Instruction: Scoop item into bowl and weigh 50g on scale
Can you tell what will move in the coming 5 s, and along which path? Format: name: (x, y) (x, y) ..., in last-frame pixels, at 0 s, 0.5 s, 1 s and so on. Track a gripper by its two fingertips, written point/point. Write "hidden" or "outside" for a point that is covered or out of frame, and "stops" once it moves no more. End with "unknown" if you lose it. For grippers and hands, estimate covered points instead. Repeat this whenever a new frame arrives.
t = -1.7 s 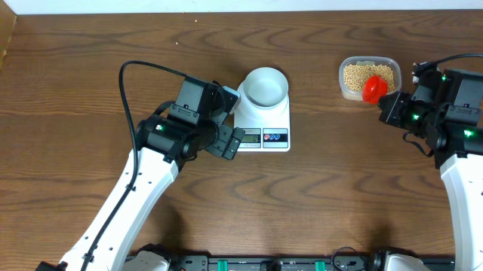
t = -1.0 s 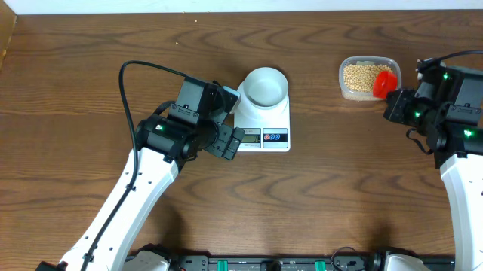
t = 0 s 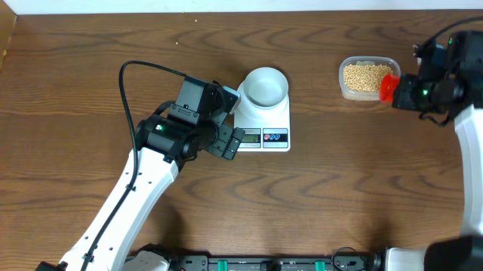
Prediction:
red measuring scoop: (390, 89) (396, 72) (393, 68) (390, 75) (391, 77) (391, 76) (385, 75) (379, 78) (375, 78) (372, 79) (370, 79)
robot's right gripper: (395, 93)/(395, 93) (402, 74)/(402, 74) (399, 74)/(399, 74) (395, 83)/(395, 83) (397, 80)/(397, 80) (395, 80)/(395, 80) (387, 82)/(387, 82) (378, 85)/(378, 85) (371, 85)/(371, 85) (368, 84)/(368, 84) (377, 84)/(377, 84)

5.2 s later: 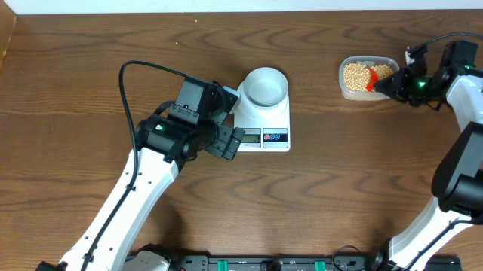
red measuring scoop: (370, 79) (370, 79) (370, 80) (370, 78) (375, 76) (378, 71) (376, 65) (355, 64) (326, 68) (303, 73) (289, 76)
robot's right gripper: (375, 86)/(375, 86) (370, 88)/(370, 88) (376, 89)/(376, 89) (381, 87)/(381, 87) (389, 88)/(389, 88) (392, 82)/(392, 82) (391, 78)/(391, 78) (368, 76)/(368, 76) (339, 80)/(339, 80) (314, 77)/(314, 77) (297, 82)/(297, 82)

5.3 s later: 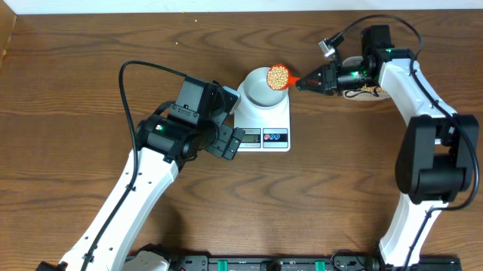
robot's right gripper: (297, 84)/(297, 84) (288, 86)/(288, 86) stops

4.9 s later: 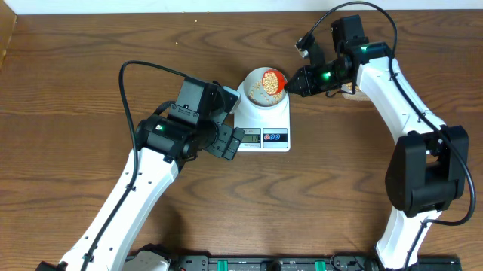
red measuring scoop: (276, 83) (276, 83) (276, 83) (276, 83) (276, 83) (276, 83) (276, 83) (276, 83) (276, 83) (277, 80) (280, 68)
robot's right gripper: (286, 88)/(286, 88) (286, 88)/(286, 88) (286, 88)/(286, 88) (286, 88)/(286, 88) (286, 88)/(286, 88) (286, 88)/(286, 88) (286, 88)/(286, 88) (286, 88)/(286, 88) (286, 88)/(286, 88) (287, 86)/(287, 86) (292, 75)/(292, 75)

